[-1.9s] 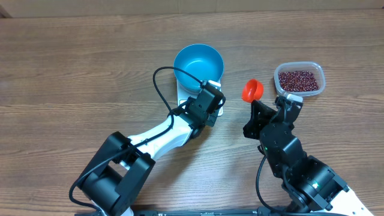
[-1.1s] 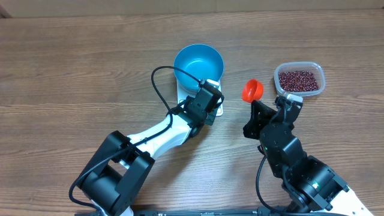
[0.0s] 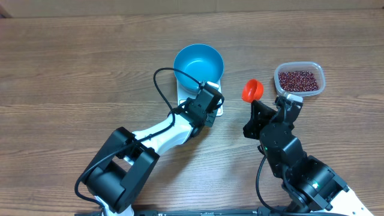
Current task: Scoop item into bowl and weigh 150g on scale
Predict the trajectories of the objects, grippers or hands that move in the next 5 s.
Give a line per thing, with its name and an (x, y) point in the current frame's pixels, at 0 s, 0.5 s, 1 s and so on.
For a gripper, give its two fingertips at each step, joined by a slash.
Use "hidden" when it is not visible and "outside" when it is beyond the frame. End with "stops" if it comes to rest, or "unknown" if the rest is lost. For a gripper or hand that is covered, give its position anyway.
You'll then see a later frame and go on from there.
orange measuring scoop: (253, 92) (253, 93) (252, 95) (252, 97) (242, 113) (242, 118) (244, 117) (240, 120) (235, 124) (238, 121) (246, 115)
robot's left gripper: (204, 105)/(204, 105) (205, 104)/(205, 104) (203, 106)/(204, 106) (183, 91)/(205, 99) (164, 97)/(196, 107) (139, 87)/(171, 96) (148, 94)/(175, 115) (148, 93)/(174, 114) (148, 91)/(175, 113) (150, 94)/(175, 117) (156, 103)/(176, 132)
robot's right gripper: (256, 104)/(256, 104) (256, 104)/(256, 104) (255, 104)/(255, 104) (255, 107)/(255, 107) (244, 125)/(244, 125) (251, 127)/(251, 127) (252, 125)/(252, 125) (251, 126)/(251, 126) (244, 131)/(244, 131) (245, 134)/(245, 134) (253, 125)/(253, 125)

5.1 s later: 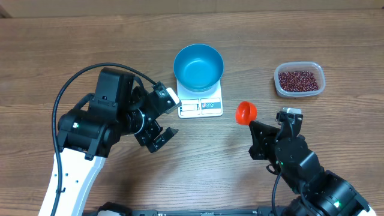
orange measuring scoop: (247, 115) (260, 109) (283, 97) (295, 88) hidden hidden hidden hidden hidden hidden hidden
robot's left gripper: (156, 103)/(175, 132) (157, 103)/(176, 132) (155, 103)/(174, 130) (154, 103)/(174, 130) (154, 102)/(174, 130) (154, 102)/(174, 130) (147, 99)/(171, 124) stops
robot's right gripper: (253, 125)/(253, 125) (265, 117)/(265, 117) (291, 104)/(291, 104) (300, 85)/(300, 85) (306, 74)/(306, 74) (305, 75)/(305, 75) (303, 75)/(303, 75) (304, 76)/(305, 76) (306, 75)/(306, 75) (308, 77)/(308, 77) (303, 82)/(303, 82)

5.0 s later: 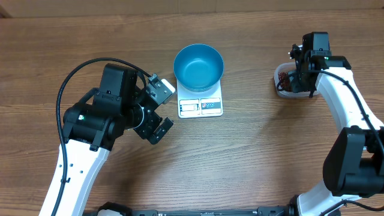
orange measuring scoop: hidden hidden (300, 82) (299, 81) (303, 82) (304, 82) (302, 80) (299, 78) (296, 73) (265, 70) (239, 65)
robot's right gripper: (303, 82)/(303, 82) (299, 85)/(299, 85) (300, 87)/(300, 87) (295, 89)/(295, 89) (306, 89)/(306, 89) (308, 89)/(308, 89) (307, 88)/(307, 88) (304, 86)/(304, 86) (300, 82)/(300, 82) (272, 79)/(272, 79) (250, 76)/(250, 76)

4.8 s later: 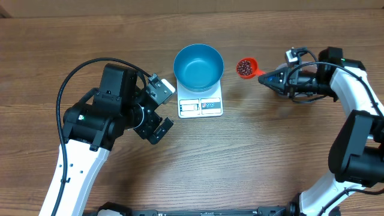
orange measuring scoop: (250, 69) (224, 60) (206, 62) (201, 68) (202, 70) (202, 71) (204, 71) (207, 69) (205, 67) hidden hidden
robot's right gripper: (258, 79)/(258, 79) (234, 71)/(234, 71) (216, 73)/(216, 73) (209, 77)/(209, 77) (208, 79)/(208, 79) (210, 81)/(210, 81) (211, 80)/(211, 80) (214, 80)/(214, 80) (212, 79)/(212, 79) (212, 78)/(212, 78) (228, 69)/(228, 69)

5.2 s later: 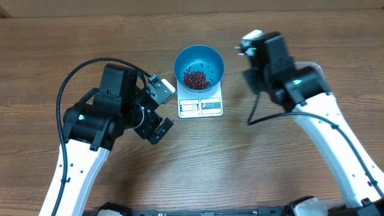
orange measuring scoop: hidden hidden hidden hidden hidden hidden (299, 81) (303, 81) (305, 79) (306, 75) (270, 62)
robot's right gripper: (264, 69)/(264, 69) (301, 79)/(301, 79) (306, 88)/(306, 88) (311, 88)/(311, 88) (303, 92)/(303, 92) (290, 91)/(290, 91) (299, 91)/(299, 91) (304, 89)/(304, 89) (311, 87)/(311, 87) (309, 85)/(309, 85) (279, 74)/(279, 74)

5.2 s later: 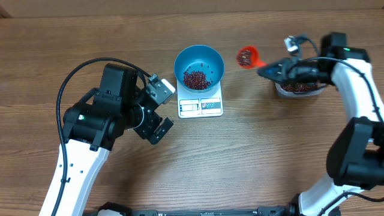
orange measuring scoop: (250, 59) (211, 62) (200, 60) hidden hidden (311, 56) hidden hidden (293, 79) (300, 78) (307, 80)
robot's right gripper: (257, 71)/(257, 71) (219, 74)/(219, 74) (209, 73)/(209, 73) (211, 71)/(211, 71) (258, 65)/(258, 65) (314, 81)/(314, 81) (301, 93)/(301, 93) (291, 93)/(291, 93) (294, 89)/(294, 89) (302, 89)/(302, 89) (312, 90)/(312, 90)

